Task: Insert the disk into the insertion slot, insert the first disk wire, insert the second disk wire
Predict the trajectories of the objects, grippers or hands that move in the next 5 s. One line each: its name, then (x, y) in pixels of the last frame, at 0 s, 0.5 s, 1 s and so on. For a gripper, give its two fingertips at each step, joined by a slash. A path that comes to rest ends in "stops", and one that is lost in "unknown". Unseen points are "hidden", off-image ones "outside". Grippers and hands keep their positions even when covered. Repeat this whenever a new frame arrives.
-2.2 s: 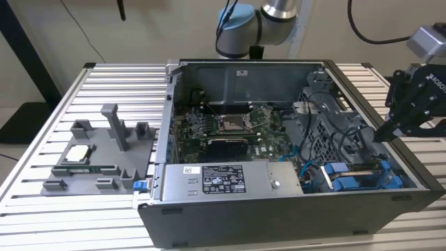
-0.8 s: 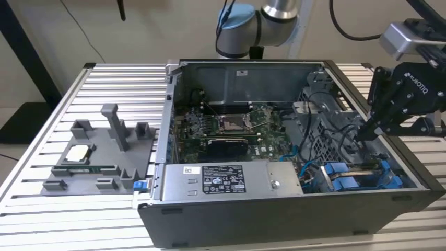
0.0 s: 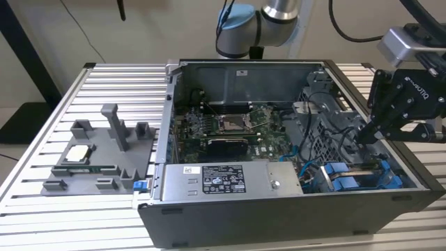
gripper: (365, 137)/(367, 140) (365, 137)/(367, 141) (365, 141)/(367, 144) (366, 145)/(368, 148) (366, 147)/(368, 150) (366, 149)/(368, 152) (365, 150)/(367, 153) (364, 150)/(366, 153) (364, 152)/(366, 155) stops

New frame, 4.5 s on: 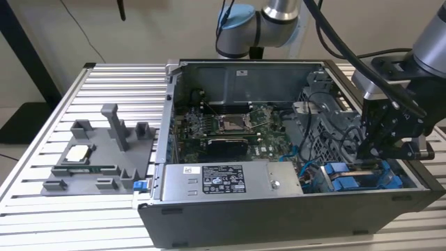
gripper: (364, 153)/(366, 156) (364, 154)/(366, 157) (365, 156)/(366, 159) stops

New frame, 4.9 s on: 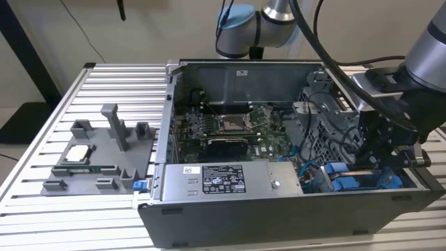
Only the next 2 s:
gripper: (362, 156)/(366, 163) (364, 153)/(369, 160) (365, 153)/(369, 160) (366, 150)/(370, 157) (370, 144)/(375, 151)

